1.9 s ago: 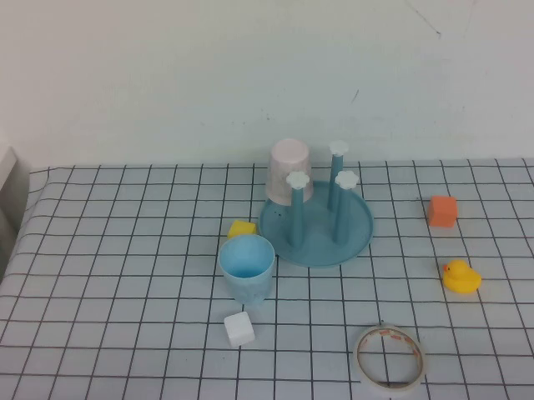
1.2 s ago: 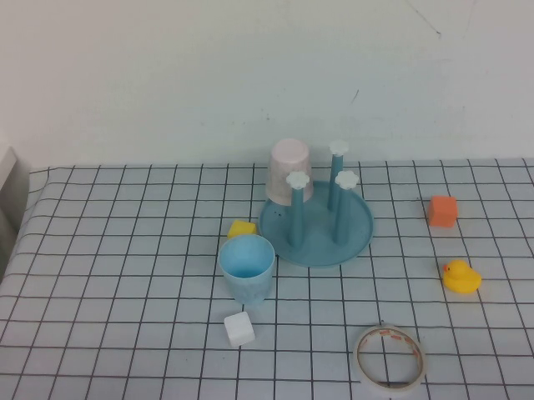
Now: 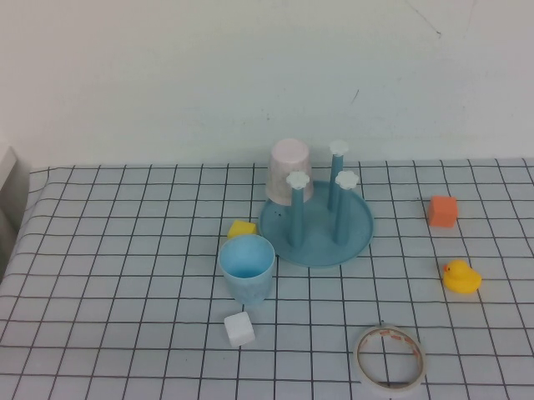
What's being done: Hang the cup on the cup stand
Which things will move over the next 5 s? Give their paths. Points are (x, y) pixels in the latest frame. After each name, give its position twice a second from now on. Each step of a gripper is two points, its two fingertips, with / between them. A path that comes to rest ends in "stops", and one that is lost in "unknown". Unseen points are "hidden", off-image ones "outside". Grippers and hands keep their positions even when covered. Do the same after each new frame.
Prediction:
robot's right gripper: outside outside outside outside outside outside (422, 310)/(422, 310) (287, 224)/(306, 216) (259, 249)/(285, 245) (257, 268)/(283, 265) (270, 263)/(271, 262)

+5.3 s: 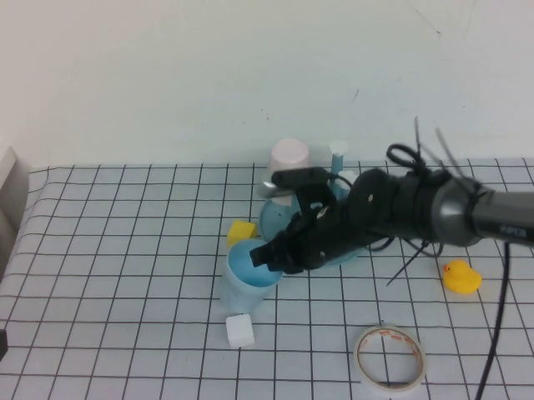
light blue cup: (251, 276) (290, 250) (328, 223) (337, 298) (312, 317) (257, 312) (207, 313) (182, 309) (171, 308) (167, 308) (171, 302)
robot's left gripper: outside outside (6, 330)/(6, 330) (67, 261)/(67, 260) (179, 325)/(182, 270) (173, 318)/(176, 265) (162, 312)/(166, 259) (156, 300)/(157, 245) (152, 299)/(154, 246) (145, 294)/(151, 246) (144, 281)/(152, 238)
robot's right gripper: (267, 263)/(268, 262) (266, 110)/(268, 110) (356, 191)/(358, 190) (369, 242)/(370, 239) (335, 275)/(335, 272) (250, 265)/(250, 262) (209, 289)/(208, 287) (166, 265)/(165, 262) (153, 281)/(152, 278) (151, 284)/(151, 281) (150, 298)/(144, 278)

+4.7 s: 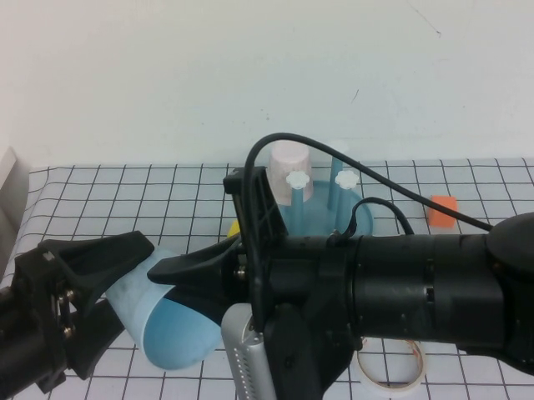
light blue cup: (165, 308) (175, 298) (176, 291) (174, 287) (170, 285) (169, 282) (169, 276) (138, 180) (111, 165) (108, 161) (122, 131)
robot's left gripper: (144, 294)/(150, 245) (144, 273)/(152, 231) (142, 266)/(150, 224) (141, 265)/(149, 224) (135, 262)/(144, 223) (133, 259)/(141, 219) (129, 252)/(137, 212) (79, 125)/(113, 111) (61, 94)/(113, 110) (59, 89)/(115, 114) (76, 49)/(131, 74)
robot's right gripper: (151, 286)/(150, 282) (153, 307)/(143, 269) (164, 289)/(155, 248) (168, 284)/(162, 243) (180, 290)/(175, 248) (193, 268)/(190, 226) (234, 283)/(233, 238) (331, 231)/(348, 176) (488, 115)/(521, 74) outside outside

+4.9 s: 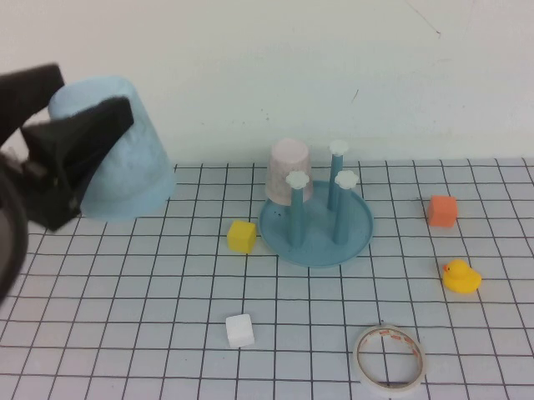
light blue cup: (115, 148) (149, 63) (217, 57) (280, 59) (320, 91) (347, 112) (353, 117) (357, 126) (359, 137) stops
robot's left gripper: (72, 74)/(126, 100) outside/(163, 5) outside outside/(329, 27) (341, 51)/(370, 74) (352, 70)/(377, 96) (359, 74)/(382, 101) (361, 97)/(382, 125) (369, 103)/(384, 138) (371, 84)/(386, 120) (370, 89)/(386, 124)

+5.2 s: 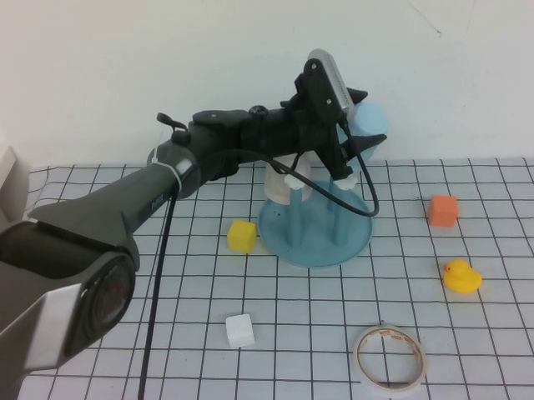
light blue cup: (357, 138) (355, 146) (338, 163) stops
robot's left gripper: (369, 99)/(384, 133) (365, 108)/(385, 136) (363, 107)/(389, 137) (361, 38)/(362, 39) outside outside outside (18, 271)/(18, 272) (56, 388)/(56, 388) (14, 375)/(14, 375) outside

